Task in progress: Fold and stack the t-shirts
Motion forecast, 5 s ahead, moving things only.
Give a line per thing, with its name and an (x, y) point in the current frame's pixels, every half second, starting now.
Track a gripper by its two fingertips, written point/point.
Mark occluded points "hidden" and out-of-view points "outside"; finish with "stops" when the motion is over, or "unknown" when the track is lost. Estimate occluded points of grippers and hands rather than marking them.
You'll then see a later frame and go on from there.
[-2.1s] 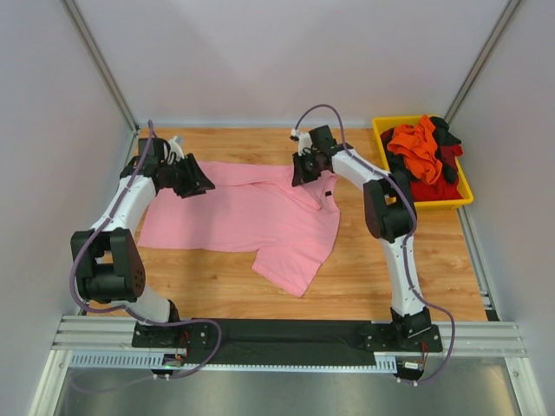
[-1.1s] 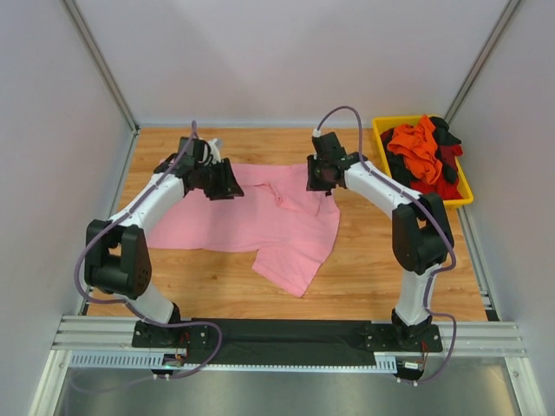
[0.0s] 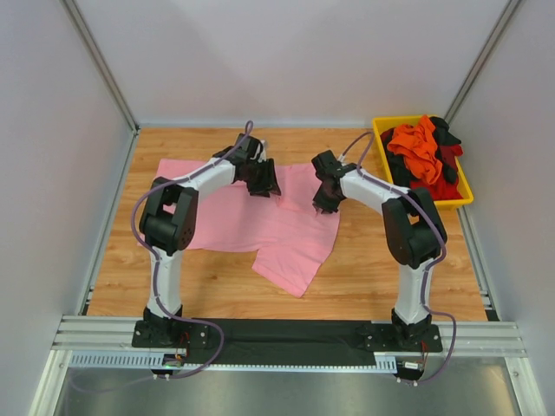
robot's left gripper: (271, 196)/(281, 193) (274, 201)/(280, 200) (271, 198)/(276, 197) (273, 197)/(282, 196) (270, 199)/(276, 198) (273, 200)/(273, 200) (274, 196)/(274, 196) (265, 199)/(265, 199) (258, 200)/(266, 199) (207, 171)/(215, 169) (200, 181)/(207, 178)
robot's right gripper: (319, 210)/(322, 212) (318, 210)/(320, 211) (321, 210)/(321, 210) (321, 208)/(321, 208) (321, 204)/(321, 204) (322, 204)/(322, 204) (326, 200)/(326, 200) (319, 211)/(319, 211) (322, 204)/(327, 206) (329, 173)/(335, 175) (339, 170)/(339, 170)

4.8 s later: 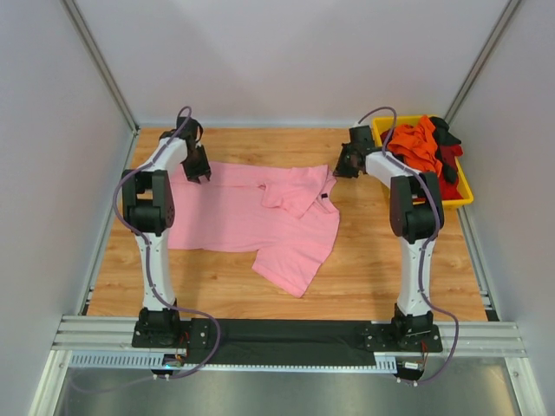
robot's left gripper: (201, 182)/(209, 179) (202, 178)/(210, 174) (162, 181)/(171, 177) (208, 184)/(217, 180) (252, 191)/(260, 189) (258, 203)/(267, 201) (259, 202)/(266, 201) (262, 202)/(266, 202) (266, 201)/(266, 201) (262, 198)/(262, 198) (258, 201)/(258, 201)
robot's right gripper: (335, 174)/(336, 174) (345, 166)/(348, 167) (314, 189)/(320, 192) (311, 192)/(318, 195) (301, 211)/(306, 214) (302, 214)/(306, 217) (300, 213)/(305, 216) (302, 215)/(303, 216) (302, 213)/(302, 213) (306, 208)/(306, 208) (305, 218)/(305, 218)

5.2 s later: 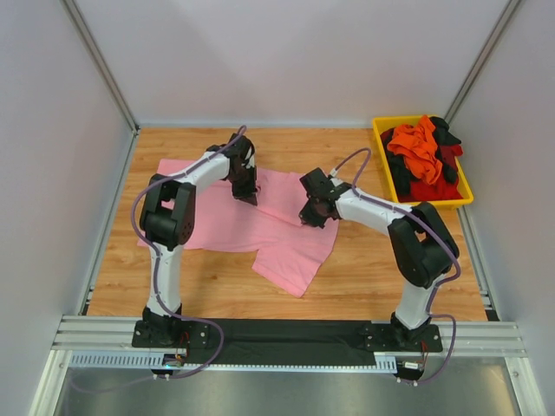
robot's left gripper: (257, 204)/(257, 204) (253, 206)/(258, 205) (215, 172)/(221, 170) (201, 182)/(207, 179) (201, 179)/(208, 176) (203, 179)/(210, 176) (203, 179)/(210, 176) (204, 180)/(213, 175) (173, 170)/(184, 164) (156, 177)/(164, 171) (159, 179)/(167, 173)
robot's right gripper: (304, 222)/(304, 222) (313, 208)/(320, 212) (330, 183)/(336, 186) (336, 178)/(336, 178) (340, 173)/(343, 175) (330, 180)/(335, 182) (335, 179)/(335, 179) (344, 175)/(344, 175) (346, 174)/(352, 177) (312, 202)/(317, 204) (310, 216)/(315, 218)

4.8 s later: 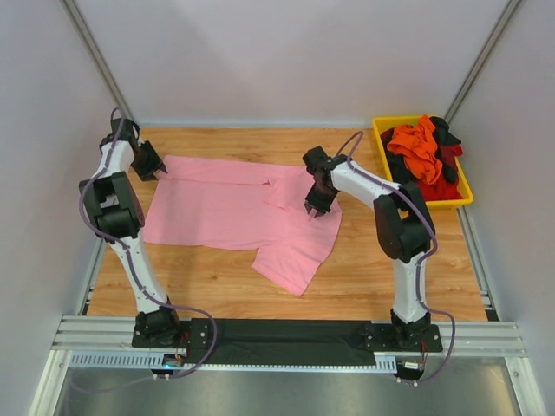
robot's left gripper: (158, 178)/(166, 172) (160, 180)/(167, 174) (158, 175)/(165, 170) (160, 181)/(166, 176) (158, 182)/(166, 176) (157, 178)/(167, 173) (200, 180)/(207, 176) (257, 187)/(264, 186) (265, 195)/(272, 194) (268, 198)/(274, 197) (271, 198)/(275, 198)

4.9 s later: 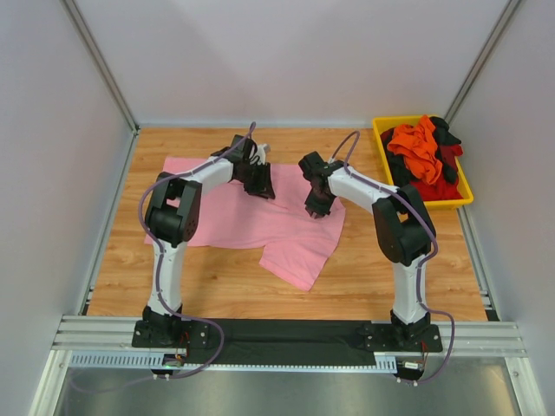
robot's right gripper: (313, 215)/(316, 217) (316, 216)/(317, 217) (320, 215)/(320, 215) (324, 208)/(324, 208) (318, 215)/(321, 217) (321, 218)/(322, 219) (326, 221)/(328, 223) (330, 204)/(335, 207) (319, 211)/(325, 214) (318, 217)/(323, 220) (320, 217)/(320, 217)

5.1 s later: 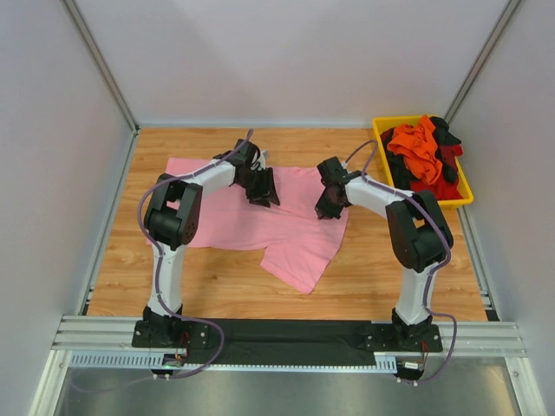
robot's left gripper: (271, 206)/(279, 204) (270, 204)/(278, 202) (273, 203)/(279, 202) (275, 201)/(279, 201) (279, 197)/(279, 197) (281, 193)/(281, 193) (281, 193)/(281, 193) (282, 193)/(282, 193) (281, 194)/(281, 194) (279, 197)/(279, 197) (278, 198)/(278, 198)
robot's right gripper: (321, 217)/(321, 217) (321, 215)/(321, 215) (317, 214)/(320, 216) (317, 215)/(318, 216) (318, 215)/(318, 215) (318, 216)/(320, 217) (318, 218)/(319, 219) (320, 218)/(320, 218) (322, 215)/(322, 215) (327, 207)/(327, 207) (328, 212)/(328, 212)

